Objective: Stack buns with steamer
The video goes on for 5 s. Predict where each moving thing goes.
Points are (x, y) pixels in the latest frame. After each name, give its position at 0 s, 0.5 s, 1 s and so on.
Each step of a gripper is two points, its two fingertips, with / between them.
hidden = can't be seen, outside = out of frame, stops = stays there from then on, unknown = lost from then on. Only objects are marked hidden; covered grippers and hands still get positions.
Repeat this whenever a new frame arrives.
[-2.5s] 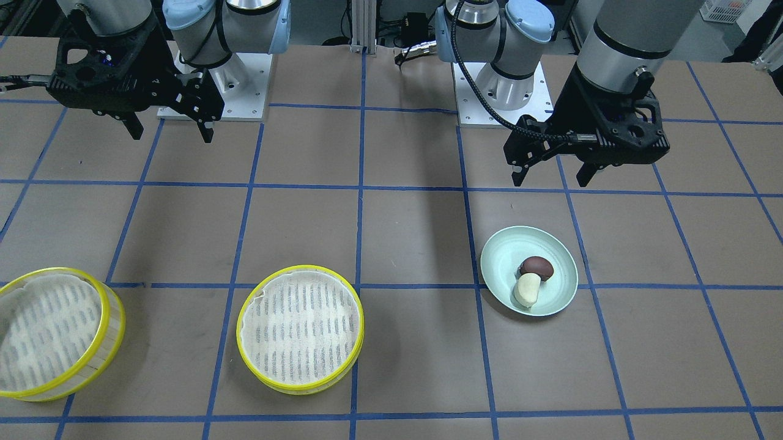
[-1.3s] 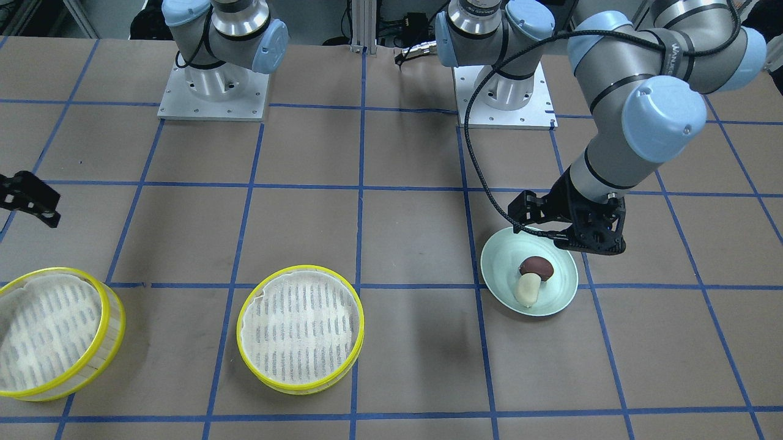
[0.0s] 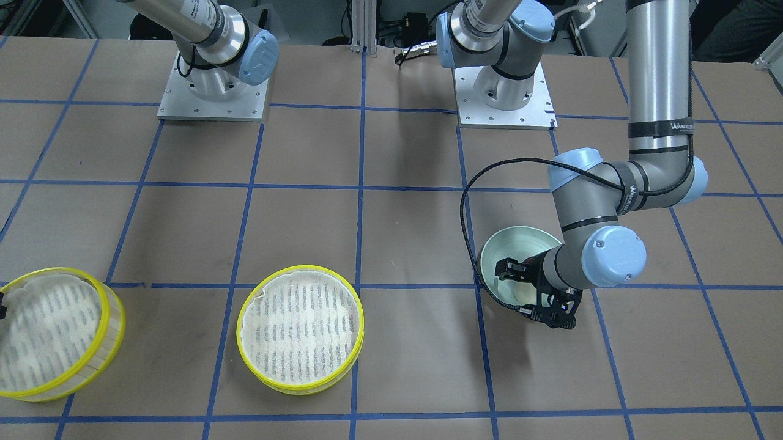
yellow-rimmed steamer tray: (51, 334) (50, 330) (47, 324) (44, 317) (58, 322) (72, 328) (86, 334) (146, 333) (210, 330) (255, 321) (291, 314)
white bun: (527, 290) (532, 300) (516, 310) (454, 316) (373, 313) hidden hidden hidden (339, 329) hidden hidden
robot's left gripper: (539, 284)/(502, 275) (530, 295)/(516, 290) (523, 308)/(515, 307) (440, 309)/(434, 309) (355, 307)/(349, 306) (328, 311)/(318, 309) (343, 313)/(298, 304) (353, 311)/(305, 301) (470, 310)/(419, 299) (545, 296)/(499, 281) (565, 286)/(525, 268)
robot's right gripper: (2, 315)/outside outside outside outside outside outside (25, 322)/(19, 321) (55, 319)/(49, 318) (154, 308)/(148, 307) (225, 288)/(220, 287) (234, 297)/(229, 296)

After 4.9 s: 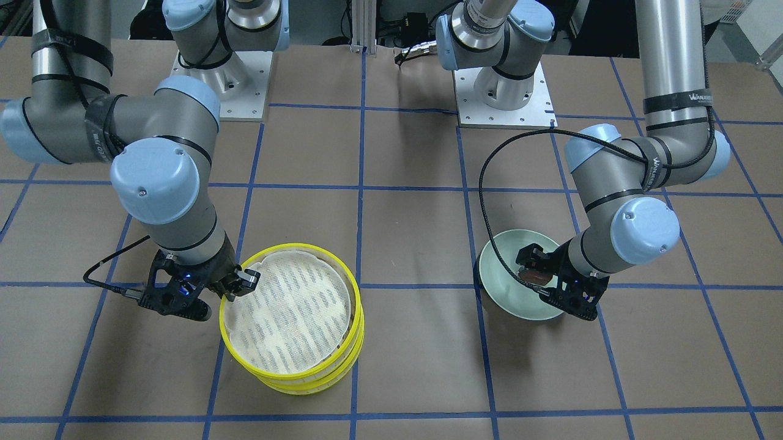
brown bun: (536, 270) (535, 271) (535, 272) (535, 274) hidden hidden hidden hidden (357, 299) (324, 302) (304, 292)
robot's left gripper: (564, 287)/(523, 270) (563, 283)/(523, 269) (558, 278)/(518, 267) (550, 278)/(511, 270) (540, 282)/(517, 277) (543, 290)/(531, 288) (526, 305)/(517, 306) (429, 316)/(420, 317) (347, 305)/(339, 307) (326, 305)/(309, 307) (344, 301)/(296, 303)
robot's right gripper: (233, 294)/(228, 293) (235, 302)/(230, 301) (237, 302)/(232, 301) (237, 301)/(232, 299) (243, 302)/(227, 297) (240, 301)/(196, 292) (218, 235)/(160, 225) (216, 141)/(152, 135) (221, 122)/(155, 123) stops

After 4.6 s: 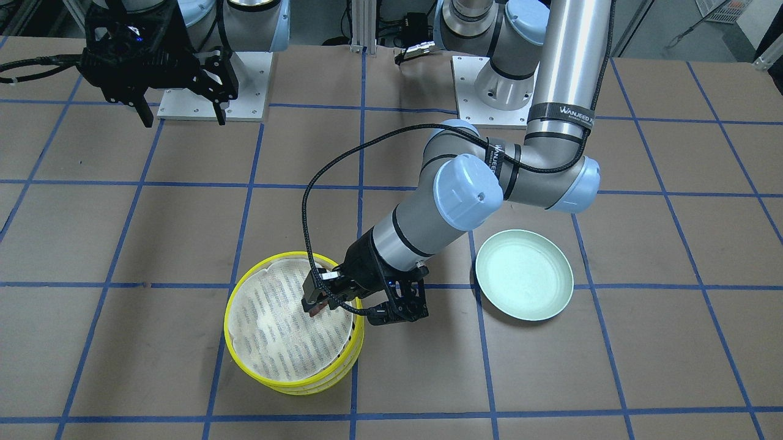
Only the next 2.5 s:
brown bun: (317, 303) (300, 289) (287, 281) stops
robot's left gripper: (330, 305)/(303, 307) (351, 300)/(302, 300) (462, 287)/(406, 279) (582, 243)/(521, 235) (596, 198)/(537, 193) (592, 188)/(533, 182)

